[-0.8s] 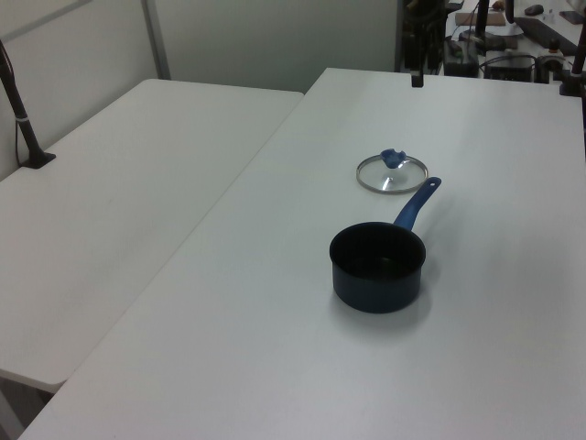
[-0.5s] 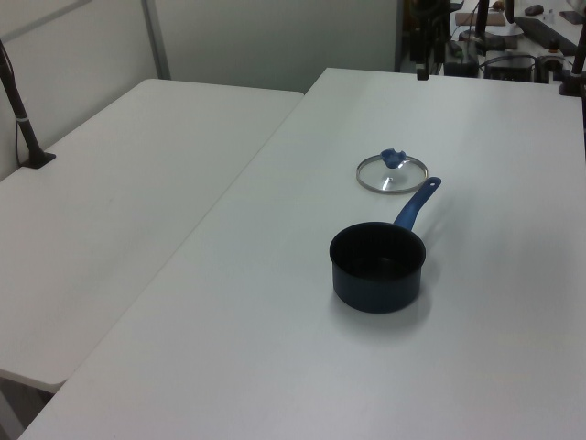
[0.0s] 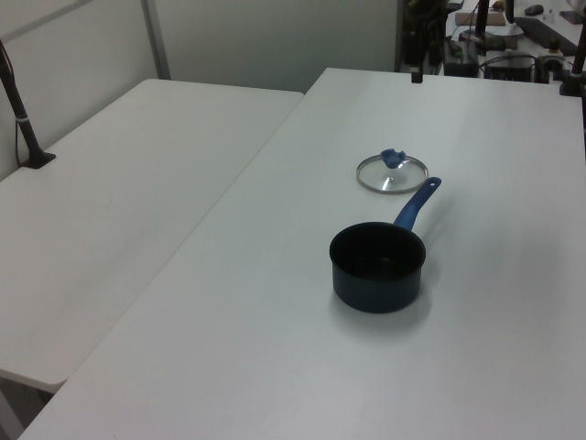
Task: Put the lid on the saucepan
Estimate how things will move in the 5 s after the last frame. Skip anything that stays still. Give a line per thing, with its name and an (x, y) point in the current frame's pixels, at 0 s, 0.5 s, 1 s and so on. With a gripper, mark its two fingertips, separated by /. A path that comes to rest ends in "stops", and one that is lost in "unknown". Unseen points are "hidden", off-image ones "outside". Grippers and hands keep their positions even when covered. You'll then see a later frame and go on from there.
glass lid with blue knob: (392, 173) (392, 173) (392, 173) (392, 173) (392, 173) (392, 173) (392, 173) (392, 173) (393, 166) (390, 147) (368, 155)
gripper: (432, 68)/(416, 85) (420, 98)/(403, 116) (409, 130)/(394, 149) (404, 143)/(389, 162) (401, 150)/(388, 166) (400, 151)/(389, 166) (401, 152)/(389, 167) (400, 154)/(390, 167) (400, 152)/(390, 164) (402, 123)/(390, 134) (374, 132)/(362, 144)

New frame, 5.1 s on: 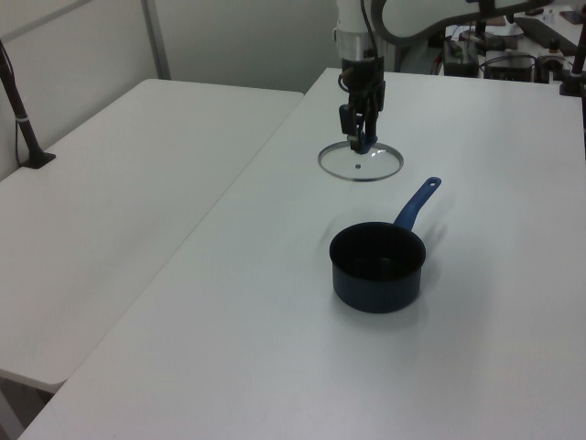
glass lid with blue knob: (361, 160) (360, 193) (370, 226) (382, 238) (384, 242) (383, 243) (383, 244) (384, 246) (377, 247) (375, 246) (371, 240)
gripper: (369, 140)/(356, 152) (364, 173)/(351, 189) (377, 202)/(367, 221) (387, 214)/(378, 235) (390, 218)/(380, 239) (391, 219)/(380, 241) (391, 220)/(380, 241) (392, 223)/(381, 244) (386, 225)/(374, 244) (384, 221)/(369, 244) (383, 194)/(362, 221)

